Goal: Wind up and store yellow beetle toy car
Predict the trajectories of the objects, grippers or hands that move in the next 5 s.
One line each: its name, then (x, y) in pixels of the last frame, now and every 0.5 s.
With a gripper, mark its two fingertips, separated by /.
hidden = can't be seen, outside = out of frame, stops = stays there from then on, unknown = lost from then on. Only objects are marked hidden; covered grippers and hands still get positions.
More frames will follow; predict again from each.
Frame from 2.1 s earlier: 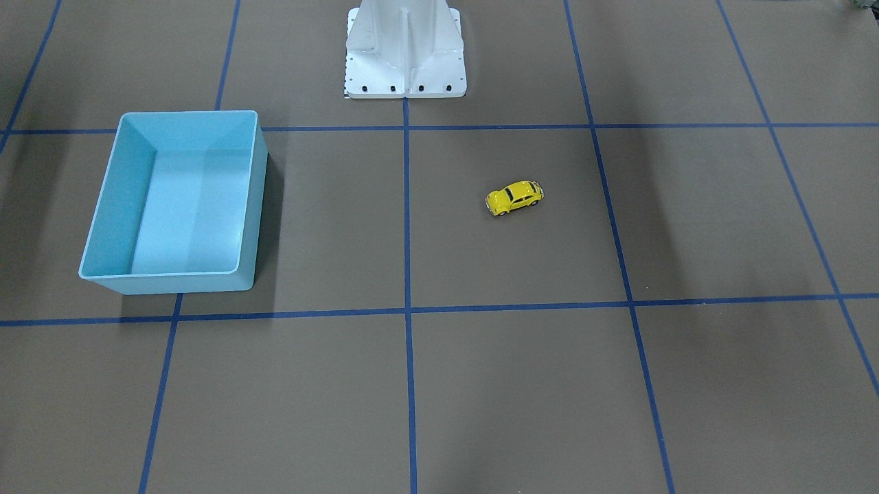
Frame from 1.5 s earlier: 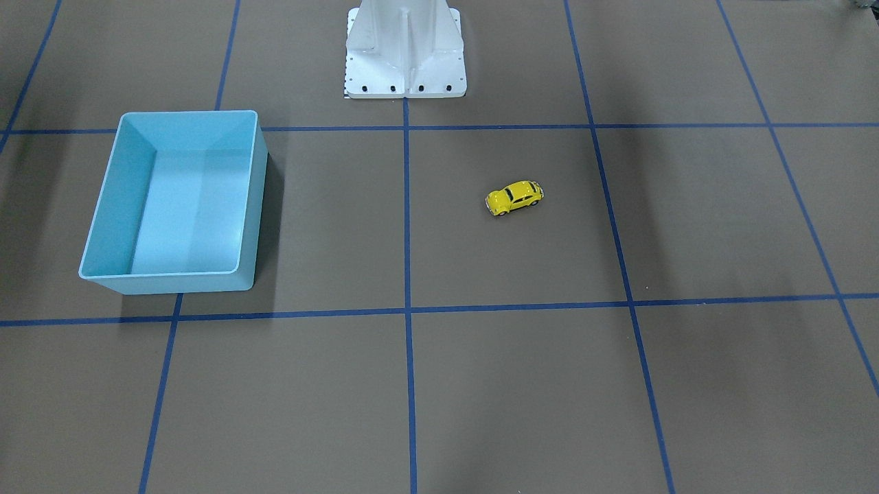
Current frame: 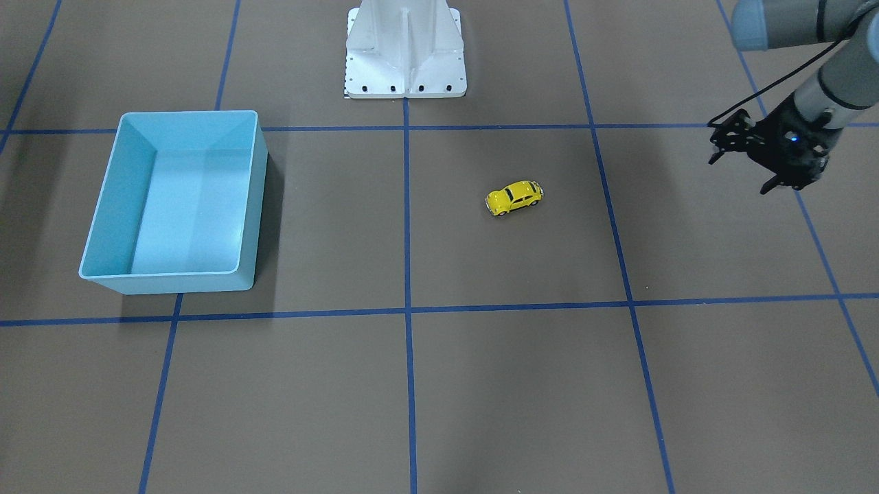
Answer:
robot's left gripper: (763, 190)/(715, 163) (647, 186)/(610, 153) (590, 184)/(562, 152) (571, 194)/(546, 164) (527, 205)/(512, 169) (507, 207)/(493, 169) (511, 208)/(491, 172) (506, 214)/(487, 179) (509, 217)/(491, 183) (513, 220)/(497, 187) (516, 221)/(500, 189)

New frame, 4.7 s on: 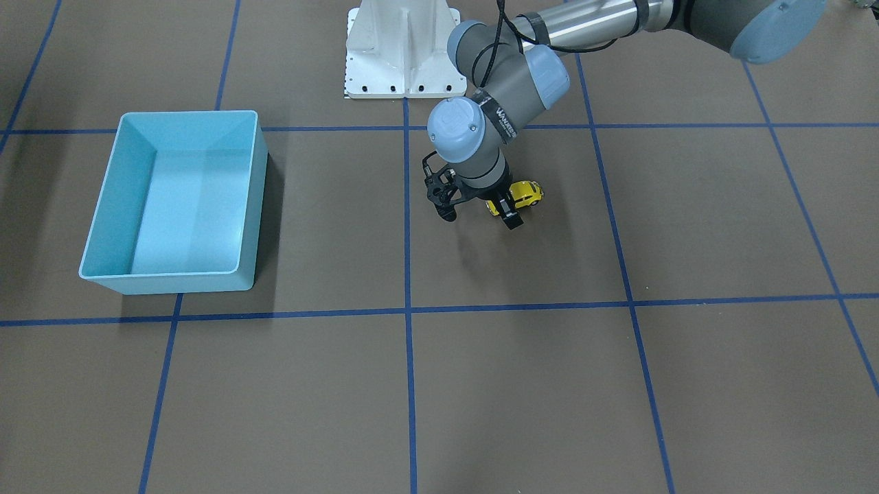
yellow beetle toy car: (514, 198) (513, 196) (512, 195) (515, 196) (533, 201) (564, 211) (578, 214) (585, 214) (596, 213) (607, 211) (618, 209)
robot's left gripper: (515, 220)/(499, 188) (515, 222)/(501, 192) (512, 216)/(501, 194) (504, 208)/(495, 188) (530, 225)/(524, 202) (556, 230)/(554, 207) (573, 221)/(570, 199) (575, 226)/(575, 205) (589, 223)/(589, 202) (599, 222)/(599, 200) (604, 222)/(605, 201)

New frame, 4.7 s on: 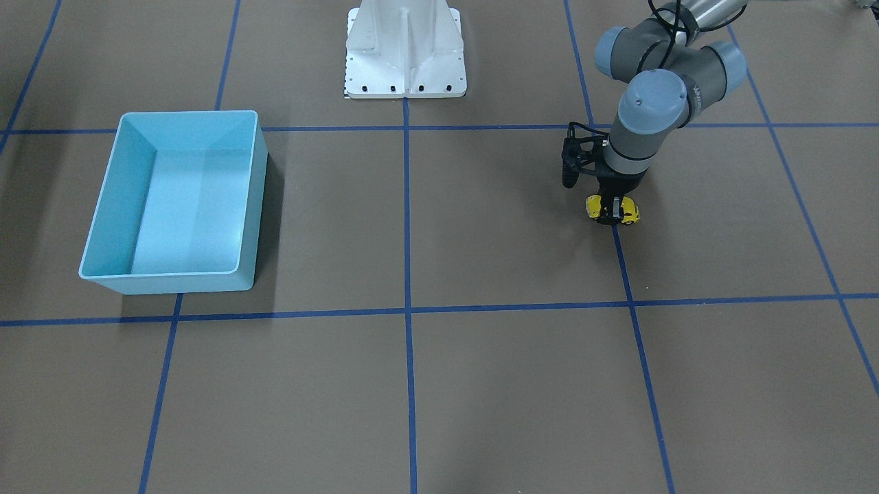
yellow beetle toy car: (613, 210) (622, 209) (631, 208) (641, 205) (652, 202) (660, 200) (668, 198) (678, 197) (688, 196) (672, 196) (655, 196)
robot's left gripper: (602, 222)/(602, 200) (606, 222)/(606, 201) (617, 221)/(617, 201) (629, 219)/(629, 198) (640, 215)/(639, 195) (648, 213)/(648, 193) (656, 210)/(656, 190) (665, 209)/(665, 189) (676, 208)/(675, 188) (689, 211)/(688, 190) (709, 223)/(704, 187)

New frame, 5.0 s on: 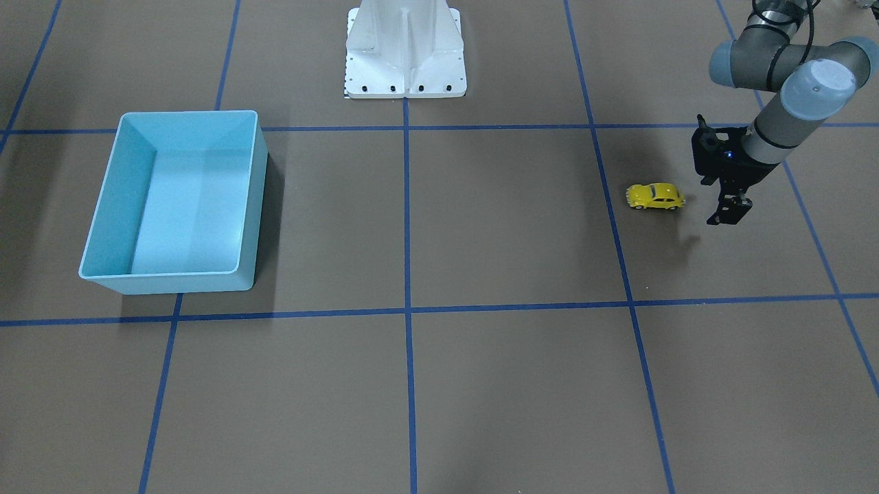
yellow beetle toy car: (655, 196) (472, 190) (343, 185) (327, 183) (311, 181) (304, 180) stops
robot's left gripper: (709, 223)/(704, 187) (733, 228)/(723, 191) (770, 225)/(738, 192) (826, 218)/(778, 195) outside/(854, 188) outside outside stops
robot's right gripper: outside outside outside outside outside (39, 128)/outside (169, 71)/(119, 109) (211, 79)/(183, 121) (231, 114)/(215, 155) (266, 136)/(260, 176) (287, 139)/(286, 176)

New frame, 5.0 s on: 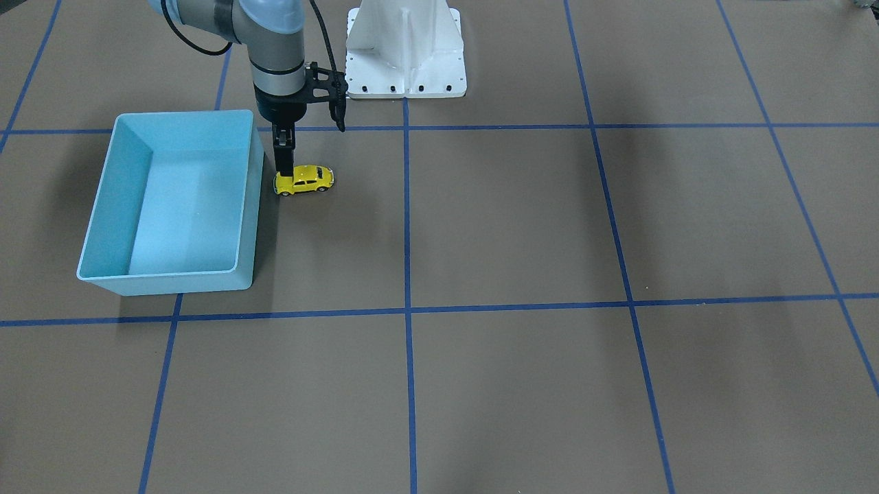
yellow beetle toy car: (304, 180) (304, 180) (304, 180) (304, 180) (304, 180) (301, 176) (297, 170) (286, 165) (159, 163) (167, 178) (182, 194)
robot's right gripper: (287, 139)/(286, 176) (296, 149)/(296, 185) (303, 157)/(304, 193) (304, 157)/(305, 192) (304, 161)/(306, 196) (304, 169)/(305, 194) (317, 170)/(317, 188) (285, 154)/(285, 175) (160, 152)/(160, 174) (158, 188)/(158, 210) (194, 195)/(194, 215)

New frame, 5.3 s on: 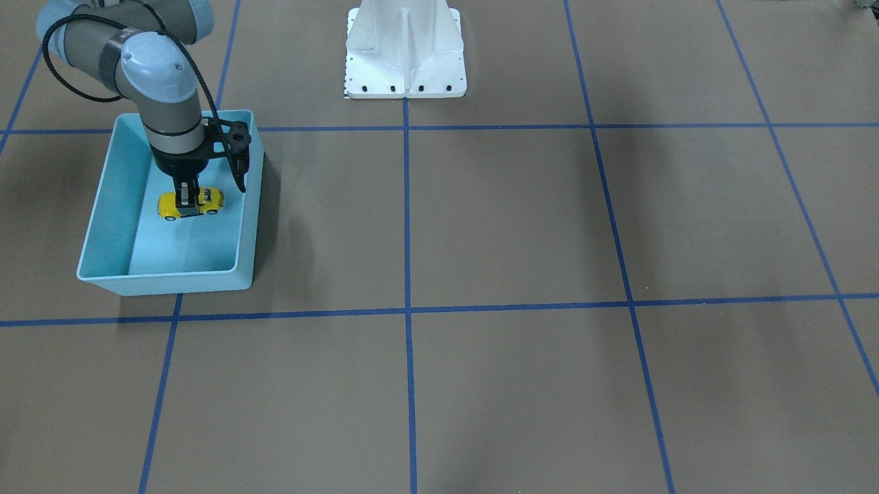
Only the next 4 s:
robot's right gripper: (193, 194)/(194, 214) (193, 182)/(193, 220) (161, 176)/(149, 220) (56, 164)/outside outside outside stops

